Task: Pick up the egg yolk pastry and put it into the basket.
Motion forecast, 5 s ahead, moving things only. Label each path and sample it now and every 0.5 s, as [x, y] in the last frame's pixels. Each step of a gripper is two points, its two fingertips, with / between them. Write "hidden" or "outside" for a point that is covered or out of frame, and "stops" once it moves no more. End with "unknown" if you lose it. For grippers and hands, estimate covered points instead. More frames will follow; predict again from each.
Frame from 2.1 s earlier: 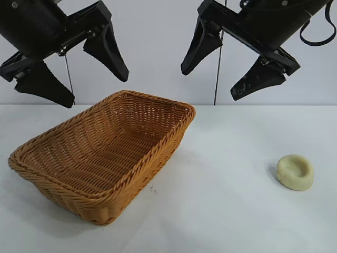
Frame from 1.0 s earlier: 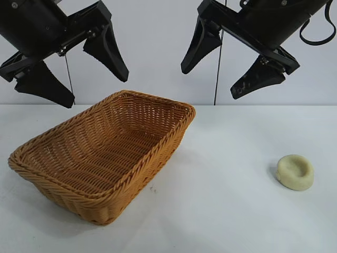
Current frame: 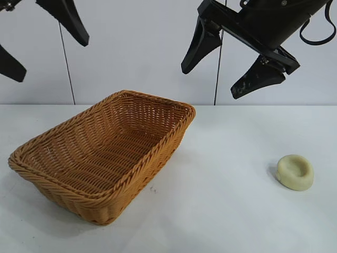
brown wicker basket: [102, 157] [102, 157] [102, 157] [102, 157] [102, 157] [104, 154] [116, 144] [132, 138] [152, 146] [154, 155] [154, 160]
left gripper: [22, 80]/[86, 45] [1, 82]/[66, 57] [0, 147]/[48, 116] [3, 161]/[50, 123] [20, 208]/[70, 160] [41, 216]/[75, 184] [42, 180]/[61, 167] [51, 149]/[64, 148] [73, 150]/[85, 149] [68, 161]/[94, 157] [54, 169]/[104, 162]

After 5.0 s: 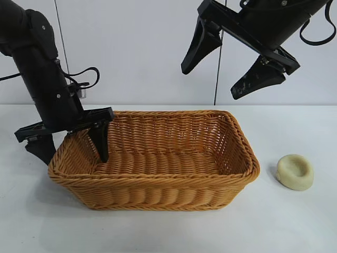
left gripper: [54, 168]/[105, 162] [41, 136]/[94, 129] [22, 94]/[69, 91] [4, 78]/[36, 75] [0, 77]/[12, 74] outside outside outside outside outside outside
right gripper: [184, 73]/[234, 98] [184, 73]/[234, 98] [184, 73]/[234, 98] [184, 73]/[234, 98] [184, 73]/[234, 98] [184, 73]/[234, 98] [184, 73]/[234, 98] [186, 73]/[235, 97] [203, 79]/[255, 96] [276, 86]/[332, 84] [274, 124]/[329, 124]

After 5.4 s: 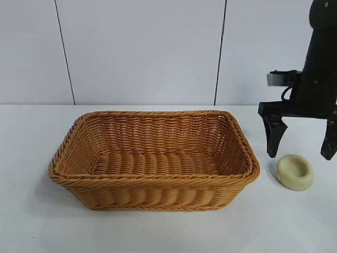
pale yellow egg yolk pastry: [295, 172] [296, 171] [301, 150] [293, 80] [230, 88] [167, 97] [158, 148] [157, 160] stops
right gripper: [272, 157]/[326, 159] [274, 175]/[316, 175] [294, 155]/[309, 146] [285, 86]/[303, 75] [222, 95]/[239, 83] [159, 104]/[175, 92] [152, 154]/[165, 143] [134, 132]/[173, 122] [155, 103]/[206, 96] [208, 78]/[258, 75] [259, 55]/[308, 56]

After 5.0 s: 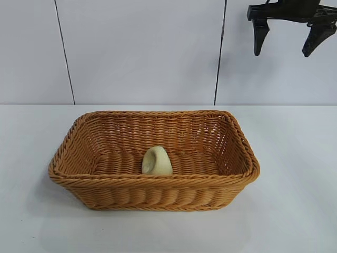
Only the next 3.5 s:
right gripper: [256, 55]/[305, 56] [271, 81]/[322, 80] [321, 93]/[336, 92] outside outside outside outside outside

